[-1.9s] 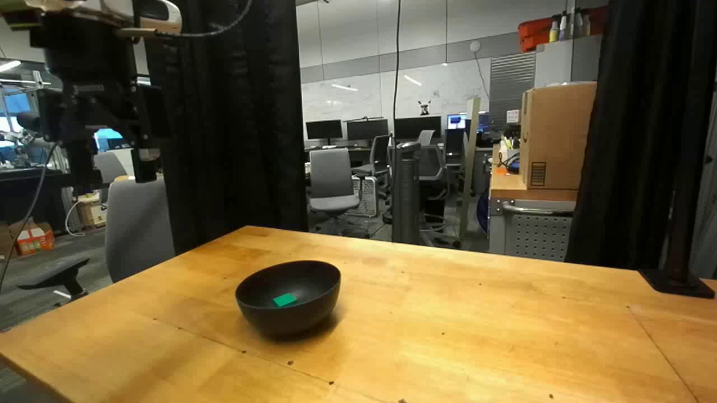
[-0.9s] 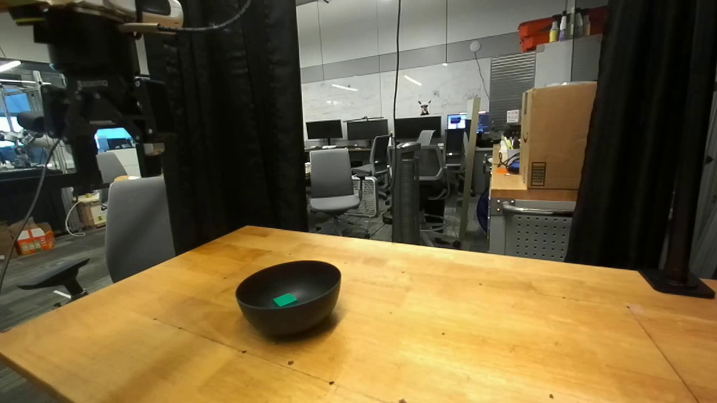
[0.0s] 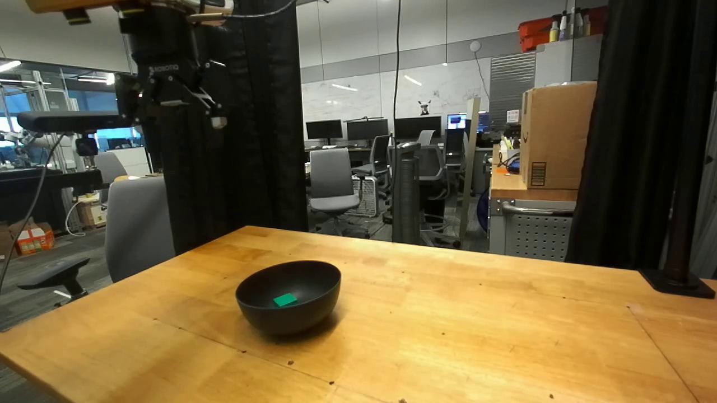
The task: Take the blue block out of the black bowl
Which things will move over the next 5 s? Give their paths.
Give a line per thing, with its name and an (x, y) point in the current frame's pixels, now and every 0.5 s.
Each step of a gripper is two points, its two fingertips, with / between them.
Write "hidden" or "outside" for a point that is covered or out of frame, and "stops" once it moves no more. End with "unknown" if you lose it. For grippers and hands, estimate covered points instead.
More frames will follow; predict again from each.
gripper: (216, 146)/(160, 152) (259, 132)/(204, 138) (269, 152)/(217, 156) (270, 169)/(219, 172) (244, 184)/(193, 182) (257, 208)/(205, 205) (271, 218)/(219, 217) (285, 229)/(234, 228) (303, 242)/(252, 239) (301, 259)/(250, 255) (297, 263)/(248, 260)

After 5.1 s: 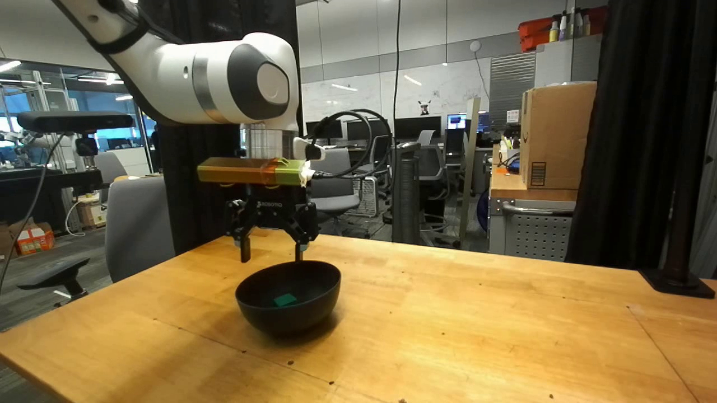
blue-green block: (286, 306) (286, 306) (286, 306) (286, 306) (286, 306) (285, 305) (283, 302) (270, 282) (258, 263) (224, 219) (198, 200)
gripper: (297, 263)/(248, 261) (300, 273)/(252, 270) (302, 282)/(255, 278) (308, 287)/(261, 282) (310, 296)/(264, 291) (308, 309)/(262, 304) (299, 310)/(272, 307) (290, 308)/(264, 305) (273, 267)/(246, 266) (241, 221)/(212, 223) (218, 203)/(189, 206)

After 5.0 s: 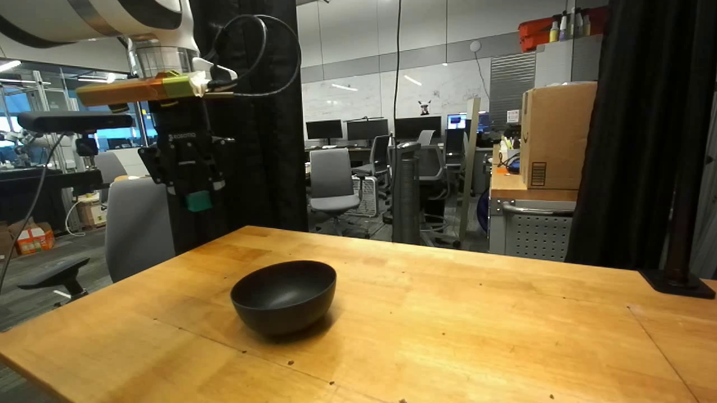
blue-green block: (198, 200) (229, 202) (260, 203) (276, 211) (287, 228) (315, 250) (355, 275) (382, 295) (394, 309) (400, 328) (407, 331)
gripper: (218, 203)/(189, 206) (245, 198)/(217, 200) (284, 204)/(254, 203) (300, 217)/(268, 214) (303, 239)/(272, 234) (330, 254)/(298, 246) (375, 283)/(340, 272) (399, 308)/(364, 295) (411, 321)/(376, 308) (415, 344)/(382, 330) (423, 345)/(390, 331)

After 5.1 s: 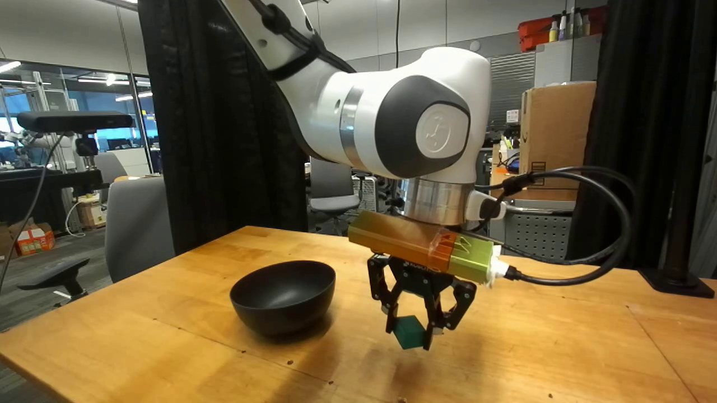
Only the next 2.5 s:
gripper: (424, 346)/(391, 332) (428, 347)/(395, 333) (438, 349)/(393, 331) stops

